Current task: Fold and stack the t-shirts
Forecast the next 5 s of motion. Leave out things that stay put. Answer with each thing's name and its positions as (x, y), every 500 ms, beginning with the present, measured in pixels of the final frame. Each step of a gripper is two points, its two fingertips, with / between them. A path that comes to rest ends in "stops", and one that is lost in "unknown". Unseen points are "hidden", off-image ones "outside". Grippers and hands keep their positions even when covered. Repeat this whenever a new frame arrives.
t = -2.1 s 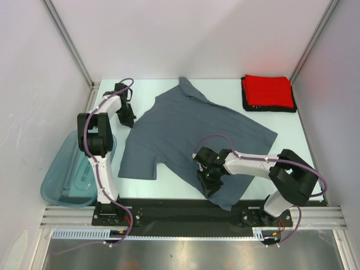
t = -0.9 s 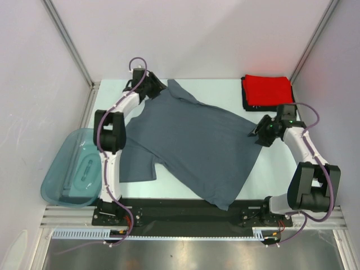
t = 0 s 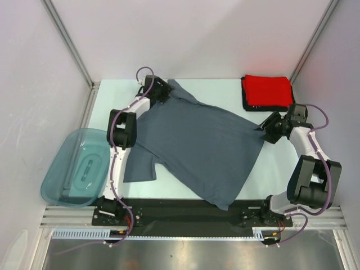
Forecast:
robot's left gripper: (170, 97)/(175, 88) (172, 94)/(176, 87) (174, 93)/(175, 90) (175, 86)/(175, 86) (175, 80)/(175, 80) (175, 80)/(175, 80) (175, 80)/(175, 80) (174, 79)/(174, 79) (169, 80)/(169, 80) (159, 85)/(159, 85) (154, 97)/(154, 97)
robot's right gripper: (255, 129)/(261, 136) (256, 131)/(262, 138) (260, 127)/(266, 134) (266, 124)/(272, 131) (267, 125)/(272, 131) (266, 127)/(271, 130) (270, 127)/(270, 127) (271, 126)/(271, 126) (271, 129)/(271, 129) (265, 136)/(265, 136) (258, 147)/(258, 147)

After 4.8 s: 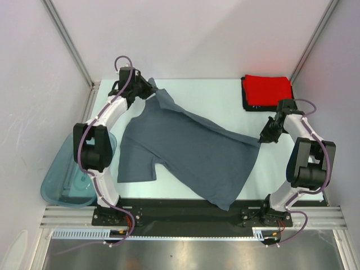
robot's left gripper: (157, 89)/(157, 89) (151, 100)/(151, 100) (149, 111)/(149, 111) (147, 123)/(147, 123) (140, 126)/(145, 122) (148, 105)/(157, 101) (148, 103)/(157, 100) (150, 102)/(157, 99) (152, 98)/(153, 98) stops
robot's right gripper: (260, 142)/(260, 142) (257, 150)/(257, 150) (253, 157)/(253, 157) (253, 158)/(253, 158) (251, 160)/(253, 162) (252, 149)/(256, 152) (256, 143)/(261, 147) (256, 145)/(262, 150) (257, 147)/(262, 152) (258, 149)/(258, 149) (260, 147)/(260, 147)

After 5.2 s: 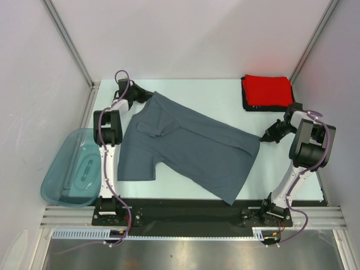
robot's left gripper: (153, 94)/(153, 94) (149, 95)/(151, 91) (135, 99)/(142, 93) (142, 128)/(149, 123) (143, 128)/(149, 123) (141, 122)/(149, 117) (138, 129)/(146, 124) (137, 130)/(145, 125) (136, 130)/(145, 125) (139, 128)/(142, 126) (140, 128)/(140, 128)
robot's right gripper: (261, 141)/(261, 141) (262, 135)/(265, 138) (258, 120)/(266, 126) (244, 138)/(244, 138) (244, 148)/(244, 148) (245, 137)/(247, 139) (175, 128)/(176, 130) (168, 132)/(170, 135) (162, 132)/(164, 135) (162, 134)/(162, 134) (164, 135)/(164, 135)

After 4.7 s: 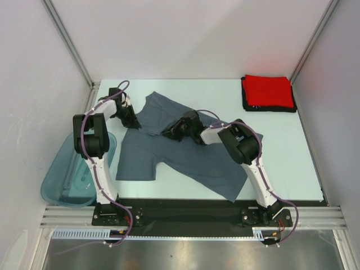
robot's left gripper: (141, 128)/(141, 127) (140, 128)/(140, 128) (140, 130)/(140, 130) (138, 132)/(138, 132) (128, 125)/(138, 120) (139, 101)/(148, 96) (146, 96)/(152, 91) (153, 97)/(156, 95) (151, 95)/(151, 94) stops
robot's right gripper: (163, 134)/(163, 134) (166, 137)/(166, 137) (171, 140)/(171, 140) (172, 139)/(172, 139) (176, 139)/(177, 141) (213, 126)/(215, 128) (226, 132)/(228, 135) (229, 133)/(230, 135) (239, 141)/(240, 141) (250, 138)/(253, 142) (258, 135)/(263, 140)

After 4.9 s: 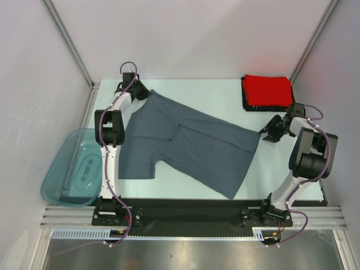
grey-blue t-shirt: (186, 142) (186, 142) (188, 138) (192, 132) (195, 131) stops
robot's left gripper: (150, 94)/(151, 94) (150, 95)/(151, 95) (152, 93)/(152, 93) (160, 86)/(160, 86) (149, 93)/(155, 86) (124, 118)/(134, 113) (123, 162)/(133, 158) (124, 164)/(130, 160) (127, 162)/(129, 162) (131, 151)/(131, 151) (134, 147)/(134, 147)
robot's right gripper: (259, 133)/(263, 138) (259, 135)/(261, 137) (261, 133)/(261, 133) (267, 126)/(267, 126) (269, 122)/(273, 126) (238, 115)/(245, 119) (216, 145)/(223, 147) (219, 151)/(225, 153) (220, 154)/(226, 156) (227, 174)/(235, 175) (236, 179)/(243, 180)

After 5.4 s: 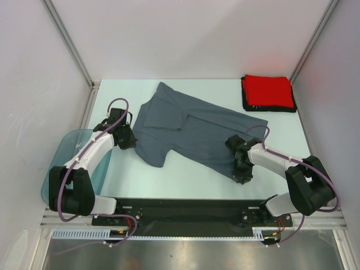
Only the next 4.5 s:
grey-blue t-shirt: (197, 130) (197, 130) (199, 128) (203, 126) (203, 123) (203, 121) stops
robot's left gripper: (135, 146)/(135, 146) (134, 143)/(134, 143) (140, 121)/(140, 121) (148, 99)/(148, 99) (153, 90)/(153, 90) (156, 86)/(156, 86) (158, 82)/(158, 82) stops
robot's right gripper: (238, 181)/(243, 182) (239, 182)/(239, 182) (239, 178)/(239, 178) (240, 172)/(241, 172) (247, 161)/(248, 161) (253, 153)/(253, 153) (254, 151)/(255, 151) (255, 146)/(255, 146) (256, 145)/(256, 145) (257, 142)/(258, 142)

